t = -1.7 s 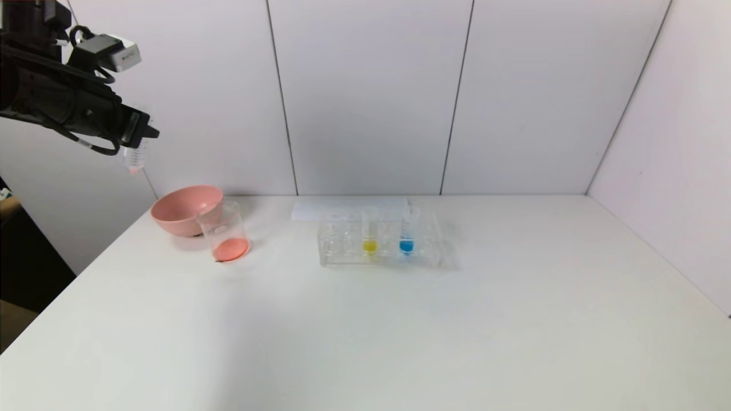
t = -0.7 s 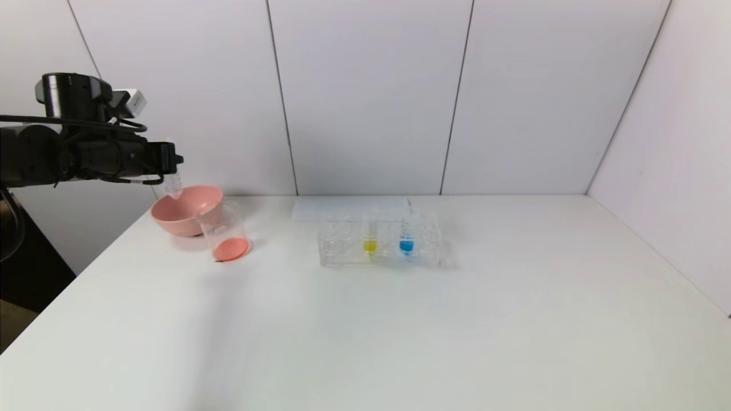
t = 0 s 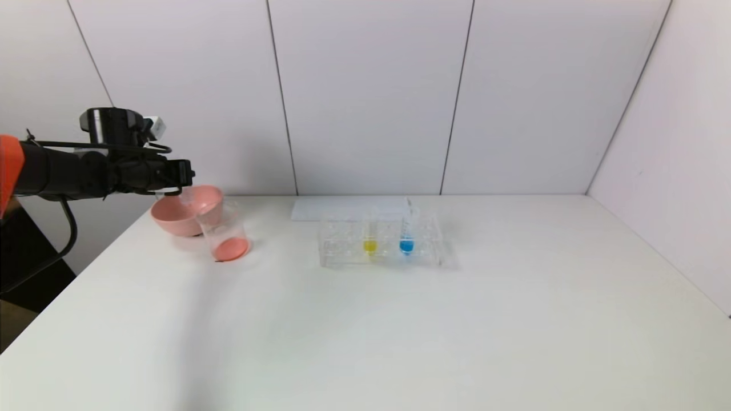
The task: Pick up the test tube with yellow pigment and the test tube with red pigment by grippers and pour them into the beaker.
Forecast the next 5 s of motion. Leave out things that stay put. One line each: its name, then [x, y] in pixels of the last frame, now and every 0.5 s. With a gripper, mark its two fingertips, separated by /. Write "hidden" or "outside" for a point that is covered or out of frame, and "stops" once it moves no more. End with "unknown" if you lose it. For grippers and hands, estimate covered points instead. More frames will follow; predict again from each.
clear test tube with red pigment residue: [184, 182] [184, 187] [185, 192] [184, 193] [182, 192] [185, 195] [193, 207] stops
robot's left gripper: [181, 174]/[191, 174] [184, 187]/[194, 186] [180, 188]/[190, 187] [178, 187]/[188, 186] [176, 186]/[186, 185] [175, 187]/[186, 186] [162, 186]/[196, 183] [147, 170]/[191, 166] [136, 137]/[185, 134] [128, 123]/[183, 123] [150, 115]/[209, 120]

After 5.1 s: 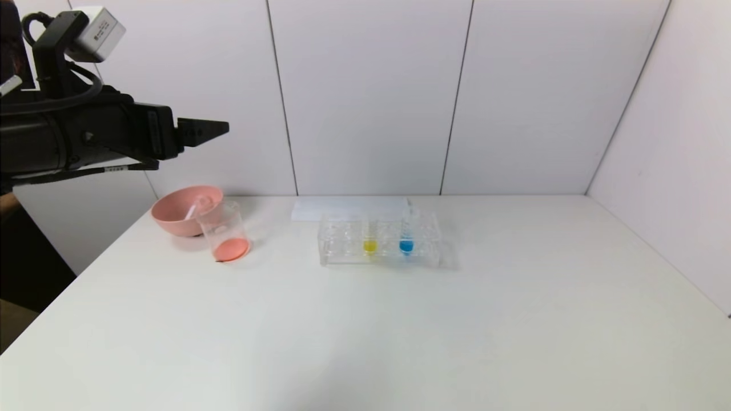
robot's left gripper: [161, 118]/[221, 125] [205, 139]/[265, 156] [223, 175]/[287, 199] [259, 187]/[319, 206] [293, 205]/[348, 215] [323, 207]/[373, 215] [338, 212]/[384, 219] [346, 218]/[391, 226] [349, 216]/[394, 224] [348, 216]/[392, 224] [361, 219]/[378, 222]

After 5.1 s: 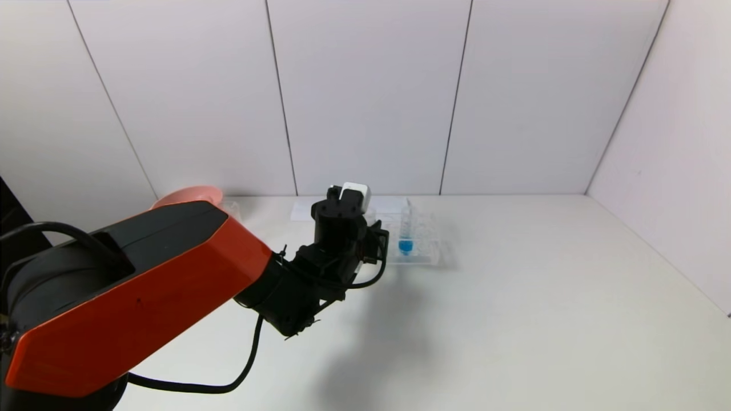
test tube with yellow pigment: [370, 229] [369, 225] [369, 220] [362, 204] [356, 188] [347, 172] [308, 150] [268, 129] [219, 129] [174, 136] [140, 147]
robot's left gripper: [364, 220]/[375, 222] [364, 218]/[375, 220] [364, 209]/[374, 211] [362, 190]/[373, 192] [361, 175]/[372, 177] [343, 153]/[356, 156] [315, 130]/[329, 132] [260, 113]/[274, 114] [207, 113]/[222, 114] [163, 120]/[178, 121] [125, 133]/[140, 133]

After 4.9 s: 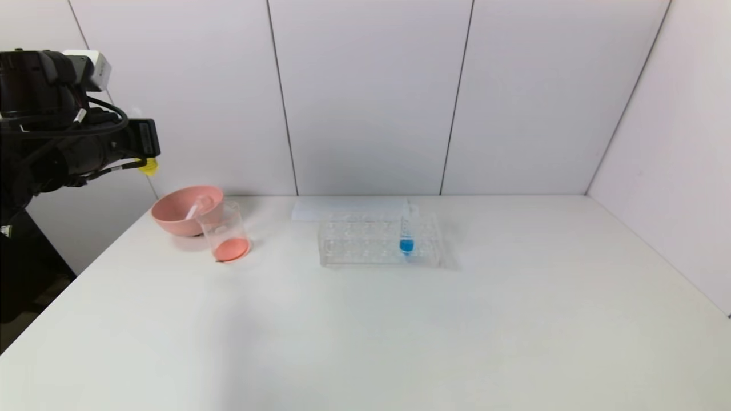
test tube with yellow pigment: [143, 143] [131, 160] [139, 178] [152, 180] [156, 183] [160, 186] [169, 192] [167, 197] [172, 203] stops
robot's left gripper: [134, 129]/[149, 129] [121, 147]/[136, 147] [135, 167]/[148, 168] [148, 170]/[161, 171] [149, 174]/[160, 177] [162, 172]/[172, 176] [173, 180]/[180, 186] [174, 186]/[180, 193] [179, 193]/[184, 201] [179, 199]/[183, 208] [180, 198]/[183, 208]

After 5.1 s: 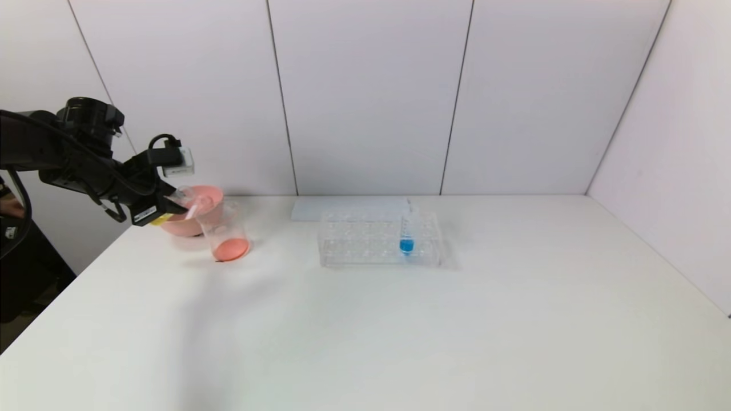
test tube with yellow pigment: [172, 208] [176, 207] [176, 206] [176, 206] [177, 206] [185, 211] [185, 216] [186, 211] [188, 207] stops
robot's left gripper: [181, 198]/[183, 208] [182, 198]/[185, 207] [179, 196]/[182, 206] [180, 196]/[181, 206] [182, 201]/[183, 211] [194, 205]/[194, 215] [189, 211]/[189, 221] [186, 208]/[185, 218] [186, 204]/[185, 214] stops

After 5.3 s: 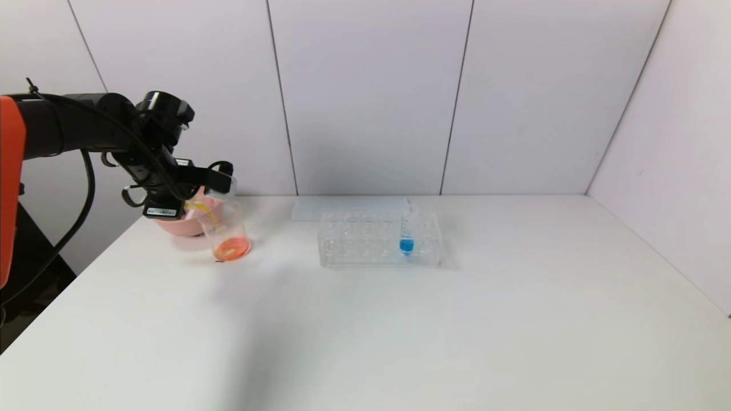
test tube with yellow pigment: [194, 204] [195, 204] [196, 203] [197, 201] [198, 198] [188, 168] [178, 139] [173, 115] [172, 123] [174, 147] [176, 171]
robot's left gripper: [185, 200]/[183, 210] [188, 197]/[185, 207] [186, 195]/[183, 205] [182, 193]/[178, 203] [182, 189]/[178, 200] [192, 167]/[192, 177] [182, 132]/[191, 141] [169, 104]/[182, 107] [147, 103]/[161, 103] [158, 140]/[170, 139] [168, 167]/[178, 165]

